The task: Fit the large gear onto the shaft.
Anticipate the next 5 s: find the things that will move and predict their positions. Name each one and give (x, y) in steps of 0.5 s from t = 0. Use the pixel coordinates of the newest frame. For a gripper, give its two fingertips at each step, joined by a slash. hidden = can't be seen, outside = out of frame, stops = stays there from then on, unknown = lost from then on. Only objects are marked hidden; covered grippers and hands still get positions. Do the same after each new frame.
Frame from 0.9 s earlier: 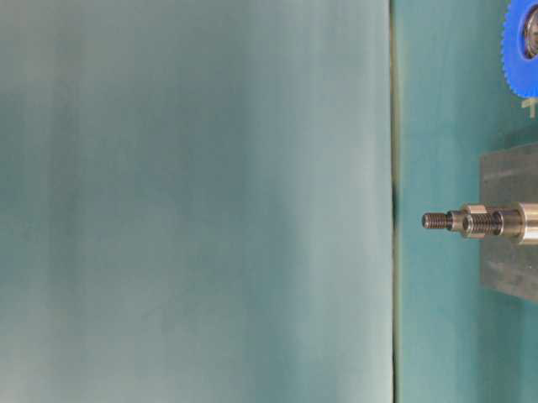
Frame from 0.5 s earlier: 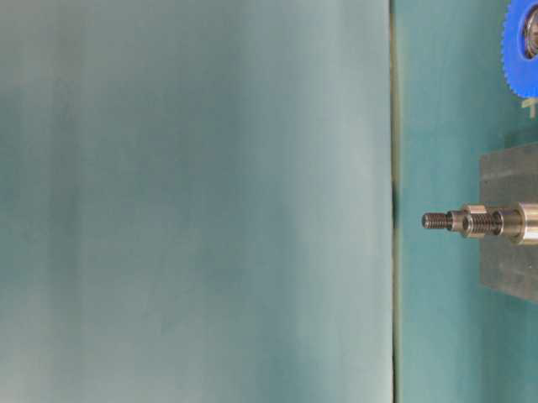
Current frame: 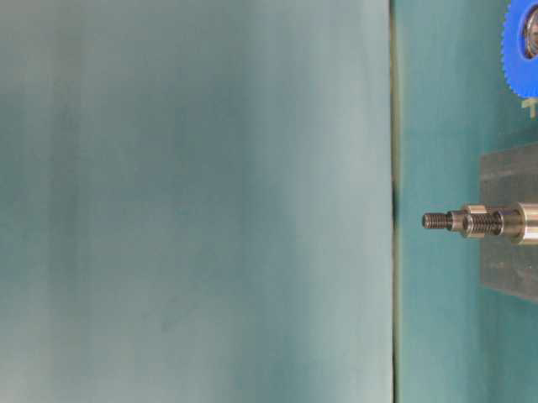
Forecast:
large blue gear: (535, 35) (535, 35) (535, 35) (535, 35) (535, 42) (535, 40) (499, 53) (416, 151) (417, 207) (418, 218) (426, 224)
black robot gripper: outside outside (462, 7)/(458, 2) (518, 27)/(512, 22) (536, 34)/(535, 31) (536, 34)/(536, 32) (489, 50)/(486, 47) (405, 149)/(402, 146) (408, 205)/(405, 202) (409, 217)/(406, 213) (418, 222)/(415, 219)

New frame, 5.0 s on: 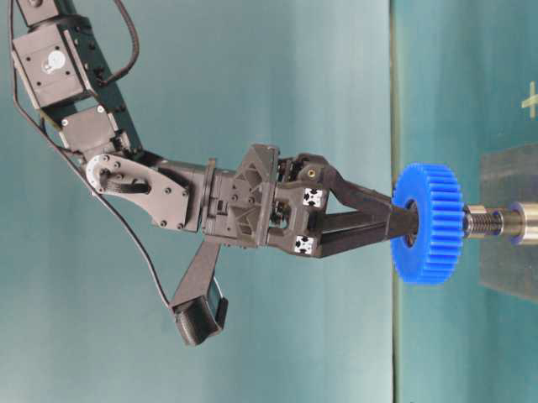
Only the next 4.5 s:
large blue gear: (427, 224) (435, 223) (443, 222) (449, 221) stops
black robot gripper: (419, 222)/(415, 219) (421, 219)/(416, 216) (424, 215)/(418, 213) (428, 215)/(420, 211) (439, 226)/(429, 219) (448, 234)/(436, 224) (446, 228)/(435, 221) (431, 214)/(423, 210) (347, 167)/(344, 162) (293, 138)/(293, 132)

